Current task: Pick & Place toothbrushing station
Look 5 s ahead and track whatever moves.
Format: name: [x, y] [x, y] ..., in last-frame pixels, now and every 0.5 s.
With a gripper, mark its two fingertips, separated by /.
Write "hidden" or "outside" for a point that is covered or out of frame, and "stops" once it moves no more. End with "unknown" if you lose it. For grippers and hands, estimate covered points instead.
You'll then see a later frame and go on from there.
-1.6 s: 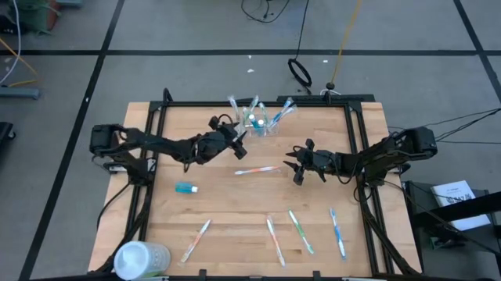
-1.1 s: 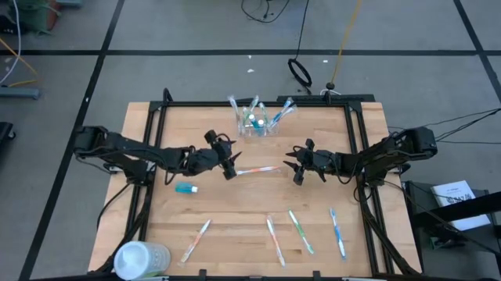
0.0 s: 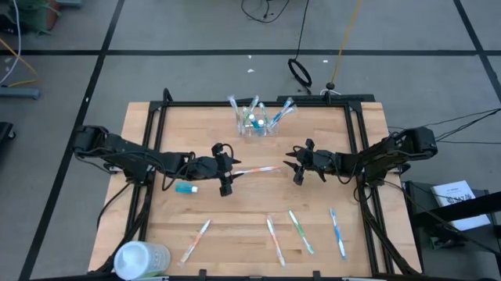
small blue bottle with white cap: [186, 188] hidden hidden hidden hidden hidden [245, 127] [250, 123] [256, 119] hidden hidden
robot's left gripper: [241, 162]/[243, 174] [235, 177]/[235, 188] [203, 187]/[203, 198] [194, 182]/[195, 192] [192, 185]/[192, 193] [217, 169]/[218, 174] [247, 119]/[250, 123] [255, 125]/[259, 128] [260, 112]/[264, 115] [257, 111]/[261, 114] [256, 115]/[260, 118]

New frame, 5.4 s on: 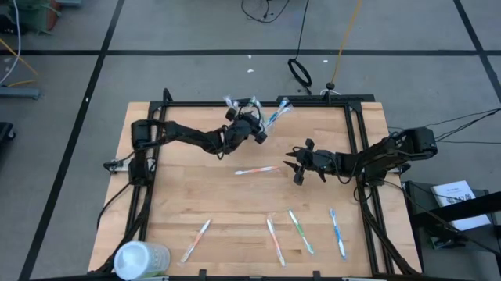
robot's left gripper: [253, 111]/[260, 117] [251, 115]/[258, 124] [225, 125]/[231, 135] [219, 132]/[224, 142] stops
robot's right gripper: [283, 161]/[286, 154] [283, 161]/[286, 154] [283, 161]/[285, 155] [276, 171]/[277, 165] [310, 209]/[312, 203] [339, 223]/[344, 220] [337, 221]/[340, 219] [331, 217]/[331, 217] [317, 207]/[317, 207] [305, 206]/[306, 203] [291, 202]/[292, 194]

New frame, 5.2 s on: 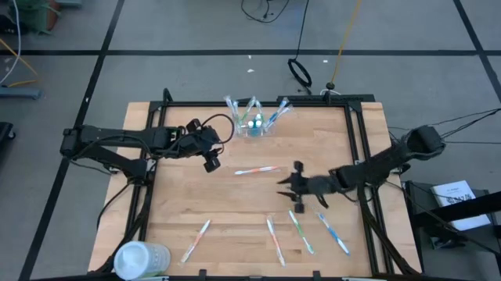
orange toothbrush: [257, 170] [257, 170] [257, 170] [259, 153] [264, 114] [263, 104] [265, 115] [271, 118] [273, 123] hidden [280, 127]
robot's left gripper: [217, 137]/[222, 148] [210, 135]/[215, 145] [208, 139]/[213, 149] [209, 141]/[214, 152] [209, 141]/[214, 152] [209, 141]/[214, 151] [209, 141]/[214, 151] [209, 141]/[214, 151] [209, 141]/[214, 151] [210, 143]/[214, 154] [210, 147]/[214, 157]
robot's right gripper: [277, 191]/[277, 184] [251, 180]/[250, 173] [251, 172]/[251, 168] [251, 156]/[251, 155] [257, 112]/[258, 111] [262, 104]/[263, 103] [265, 112]/[266, 111] [274, 114]/[277, 112] [274, 121]/[278, 119] [275, 116]/[280, 114] [273, 133]/[279, 128]

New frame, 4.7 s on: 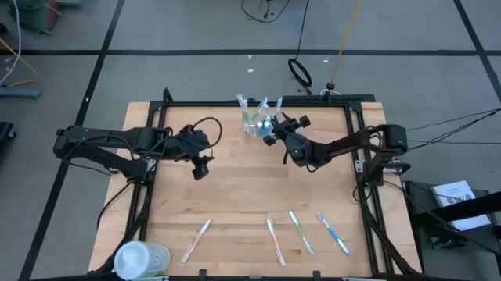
orange toothbrush: [196, 241] [196, 241] [196, 241] [196, 241] [196, 241] [196, 241] [196, 241] hidden hidden [260, 193] [260, 193]
robot's left gripper: [210, 147]/[214, 157] [210, 147]/[214, 157] [211, 147]/[214, 157] [211, 147]/[215, 157] [213, 183]/[214, 193] [200, 221]/[204, 232] [193, 232]/[199, 241] [196, 229]/[197, 230] [225, 204]/[225, 205] [257, 186]/[257, 187] [264, 195]/[263, 195]
robot's right gripper: [275, 117]/[281, 114] [273, 153]/[278, 146] [290, 200]/[292, 193] [296, 209]/[298, 203] [294, 204]/[296, 197] [292, 205]/[294, 198] [292, 205]/[294, 198] [278, 194]/[279, 186] [263, 173]/[264, 166] [266, 180]/[267, 174] [265, 177]/[266, 173]

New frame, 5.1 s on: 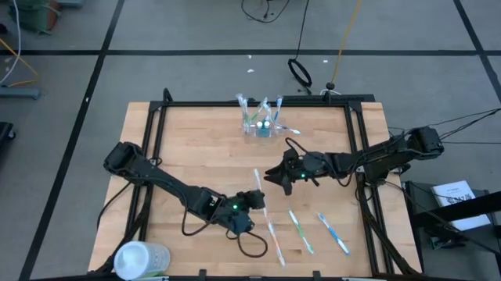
orange toothbrush: [261, 193] [262, 190] [259, 187] [263, 182] [266, 181] [267, 177] [268, 175] [268, 173] [268, 173] [267, 165] [263, 163]
robot's left gripper: [264, 194]/[263, 195] [264, 194]/[263, 194] [261, 190]/[260, 189] [264, 185]/[263, 184] [268, 186]/[266, 185] [269, 181]/[267, 181] [269, 182]/[265, 186] [246, 151]/[247, 161] [256, 157]/[257, 166] [253, 164]/[253, 172] [262, 166]/[262, 174]
robot's right gripper: [264, 177]/[266, 172] [263, 176]/[264, 171] [263, 175]/[264, 170] [263, 176]/[264, 171] [263, 174]/[263, 171] [263, 173]/[263, 172] [264, 171]/[264, 171] [264, 170]/[264, 169] [264, 170]/[264, 169] [263, 161]/[263, 160] [258, 160]/[258, 159]

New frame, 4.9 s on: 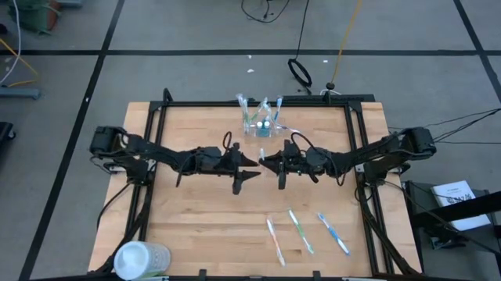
orange toothbrush: [263, 163] [261, 162] [261, 164] [260, 160] [246, 117] [247, 113] [247, 115] stops
robot's left gripper: [259, 165]/[260, 173] [263, 164]/[264, 171] [263, 168]/[263, 168] [261, 165]/[261, 165] [250, 117]/[251, 118] [250, 116]/[252, 117] [251, 122]/[252, 123] [247, 120]/[251, 125] [234, 118]/[239, 125] [235, 140]/[238, 147] [238, 145]/[240, 151]
robot's right gripper: [260, 160]/[260, 159] [257, 159]/[257, 158] [257, 160]/[257, 159] [258, 163]/[259, 158] [266, 165]/[268, 158] [266, 165]/[268, 159] [266, 165]/[268, 159] [266, 165]/[268, 159] [269, 176]/[268, 170] [288, 220]/[285, 215] [325, 245]/[326, 243]

